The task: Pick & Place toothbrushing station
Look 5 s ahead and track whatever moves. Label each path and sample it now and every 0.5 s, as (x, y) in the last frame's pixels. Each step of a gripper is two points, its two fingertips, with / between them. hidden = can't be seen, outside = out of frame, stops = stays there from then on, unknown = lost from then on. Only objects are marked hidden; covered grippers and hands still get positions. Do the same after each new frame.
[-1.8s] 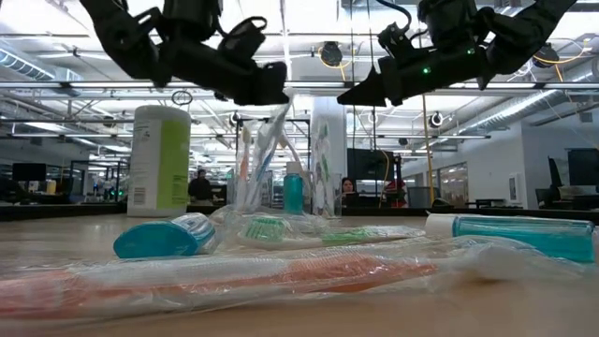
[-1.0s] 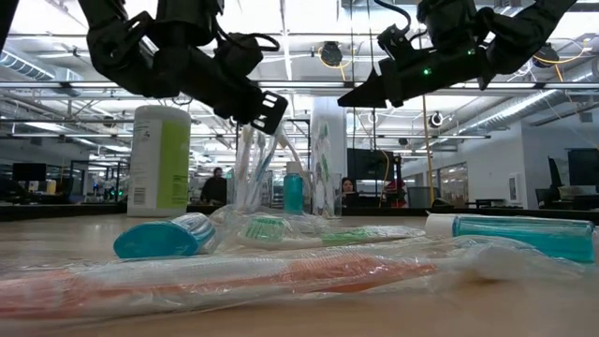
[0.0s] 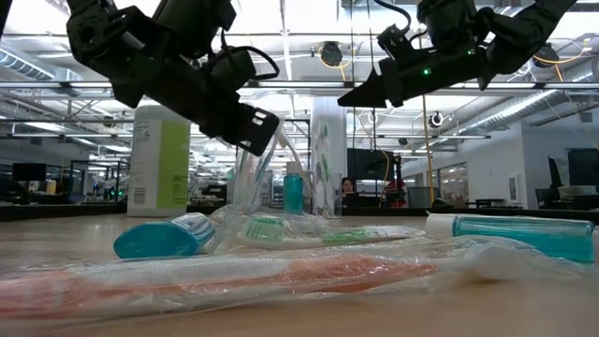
small blue mouthwash bottle: (167, 236) (167, 236) (167, 236) (167, 237) (167, 238) (166, 238) (166, 238) (166, 238) (145, 238) (119, 239) (108, 239)
robot's left gripper: (253, 132)/(255, 133) (254, 122)/(268, 123) (266, 98)/(277, 88) (234, 152)/(249, 129) (193, 233)/(225, 203) (217, 230)/(242, 200) (251, 160)/(272, 139) (231, 193)/(251, 187) (221, 213)/(239, 210) (190, 251)/(206, 250) (250, 181)/(251, 181)
robot's right gripper: (339, 102)/(342, 103) (339, 104)/(342, 105) (339, 104)/(342, 105) (339, 102)/(342, 105) (343, 117)/(346, 119) (344, 120)/(347, 122) (344, 119)/(347, 121) (346, 123)/(349, 125) stops

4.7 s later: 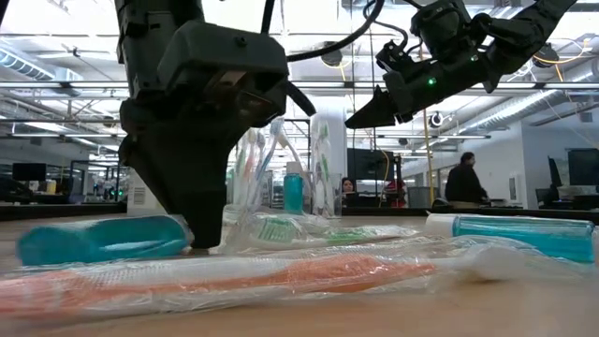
small blue mouthwash bottle: (109, 240) (106, 239) (95, 239) (81, 238) (85, 238) (72, 239) (55, 240) (68, 231) (190, 179) (287, 113) (290, 149)
robot's left gripper: (193, 252)/(201, 252) (254, 139)/(260, 134) (153, 224)/(191, 208) (155, 168)/(189, 151) (127, 204)/(161, 198) (105, 208)/(142, 207) (82, 237)/(120, 238) (101, 255)/(122, 254) (230, 161)/(241, 157) (299, 89)/(307, 88) (291, 124)/(301, 126)

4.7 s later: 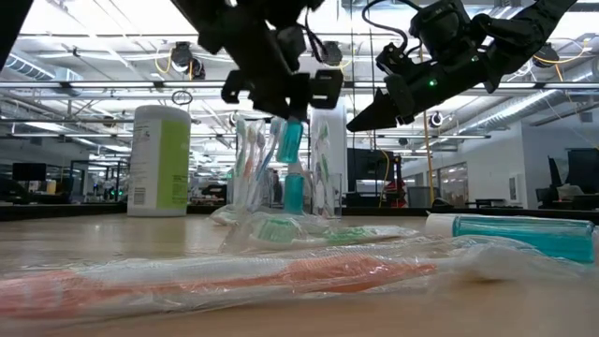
small blue mouthwash bottle: (291, 137) (289, 157) (283, 173) (272, 183) stops
robot's left gripper: (294, 114)/(304, 114) (297, 134)/(307, 134) (286, 157)/(297, 158) (286, 163)/(302, 166) (283, 107)/(295, 107) (249, 70)/(257, 69) (253, 93)/(258, 93) (256, 95)/(261, 95) (268, 89)/(273, 88) stops
robot's right gripper: (348, 127)/(350, 129) (350, 131)/(352, 132) (354, 139)/(357, 141) (354, 139)/(357, 141) (355, 140)/(357, 142) (352, 133)/(352, 136) (341, 141)/(339, 144) (507, 188)/(502, 193) (516, 220)/(514, 220) (511, 193)/(511, 198) (535, 243)/(527, 241)

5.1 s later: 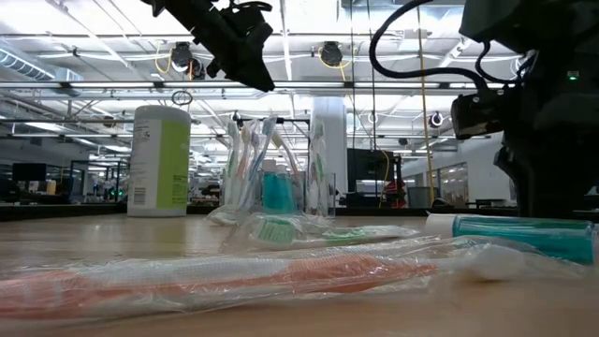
wrapped grey-white toothbrush: (241, 169) (241, 169) (241, 169) (241, 169) (241, 169) (241, 169) (241, 169) (241, 169) (241, 169) (241, 169) (261, 169)
small blue mouthwash bottle: (271, 187) (271, 187) (271, 187) (271, 187) (271, 187) (271, 187) (271, 187) (271, 187) (271, 187) (271, 187) (297, 189)
wrapped blue toothbrush: hidden hidden (340, 99) (318, 127) (320, 155) (322, 165) (322, 165) (322, 165) (322, 165) (322, 165) (331, 166)
clear plastic organizer: (279, 195) (279, 195) (279, 195) (279, 195) (279, 195) (279, 195) (279, 195) (279, 195) (279, 195) (279, 195) (296, 195)
robot's left gripper: (268, 89)/(273, 88) (269, 88)/(273, 88) (266, 85)/(270, 85) (265, 85)/(269, 85) (258, 93)/(263, 93) (245, 107)/(249, 106) (247, 97)/(251, 94) (253, 93)/(261, 86) (249, 180)/(263, 174) (227, 222)/(253, 216) (220, 239)/(234, 238)
robot's right gripper: (527, 241)/(519, 238) (451, 192)/(450, 193) (319, 38)/(319, 38) (307, 107)/(308, 108) (315, 136)/(319, 137) (322, 136)/(329, 137) (365, 116)/(369, 114) (375, 111)/(378, 108) stops

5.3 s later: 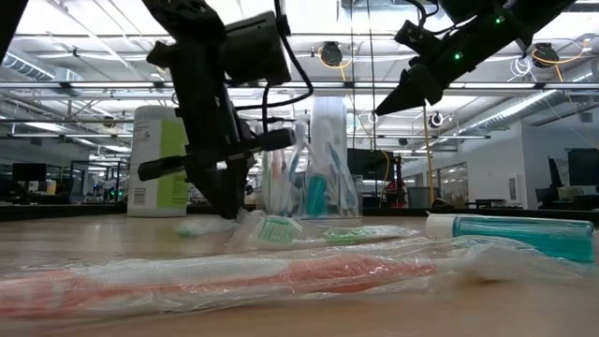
wrapped green-white toothbrush: (212, 225) (241, 153) (287, 124) (285, 149) (283, 163) stops
small blue mouthwash bottle: (512, 236) (512, 236) (512, 236) (512, 236) (512, 236) (512, 236) (512, 236) (512, 236) (506, 233) (468, 189) (376, 91)
robot's left gripper: (218, 240)/(220, 240) (247, 159)/(249, 159) (301, 74)/(301, 74) (293, 119)/(293, 119) (284, 142)/(285, 142) (280, 141)/(288, 143) (263, 102)/(274, 103) (265, 83)/(275, 84) (267, 85)/(277, 85) stops
robot's right gripper: (377, 112)/(379, 110) (377, 112)/(379, 110) (376, 111)/(378, 109) (385, 129)/(386, 125) (381, 119)/(380, 124) (389, 74)/(383, 84) (391, 49)/(381, 65) (438, 154)/(430, 167) (458, 241)/(453, 246) (441, 255)/(436, 256) (336, 70)/(337, 74)

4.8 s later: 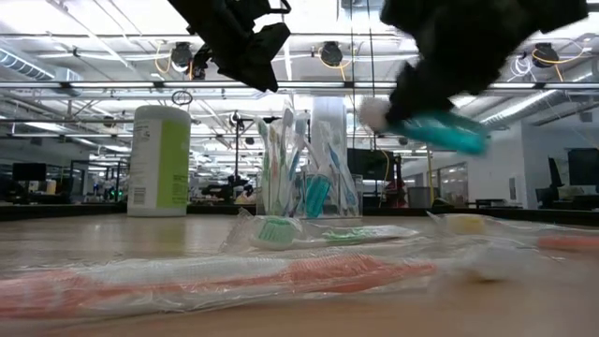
small blue mouthwash bottle: (425, 126) (347, 86) (332, 117) (316, 148) (311, 150) (306, 160) (299, 175) stops
robot's left gripper: (266, 88)/(276, 89) (280, 94)/(288, 91) (288, 86)/(297, 82) (290, 84)/(299, 79) (290, 84)/(299, 79) (289, 85)/(299, 79) (289, 85)/(299, 79) (288, 87)/(297, 82) (287, 88)/(297, 83) (343, 109)/(351, 105) (304, 167)/(309, 169)
robot's right gripper: (386, 126)/(379, 136) (320, 85)/(323, 86) (318, 100)/(323, 104) (301, 142)/(307, 146) (300, 142)/(306, 145) (299, 145)/(307, 149) (297, 143)/(307, 148) (305, 139)/(311, 137) (315, 132)/(319, 134) (358, 122)/(359, 122) (384, 103)/(384, 103)

